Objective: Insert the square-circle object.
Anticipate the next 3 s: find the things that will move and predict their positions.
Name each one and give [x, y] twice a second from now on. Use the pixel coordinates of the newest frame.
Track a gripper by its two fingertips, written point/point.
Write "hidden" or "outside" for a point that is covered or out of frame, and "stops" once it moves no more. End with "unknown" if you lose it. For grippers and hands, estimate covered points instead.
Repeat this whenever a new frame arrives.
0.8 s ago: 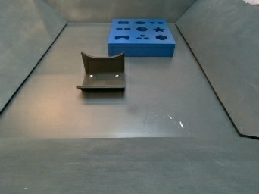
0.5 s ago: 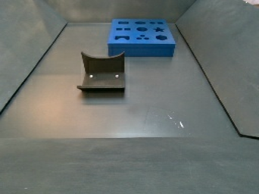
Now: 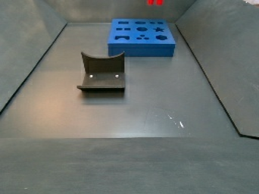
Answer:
red square-circle peg: [155, 1] [156, 5] [158, 9] [159, 10] [159, 11] stops
robot gripper: outside outside [152, 6]/[168, 6] [152, 7]/[168, 7] [152, 9]/[168, 9] [152, 12]/[168, 12] [151, 14]/[167, 14]

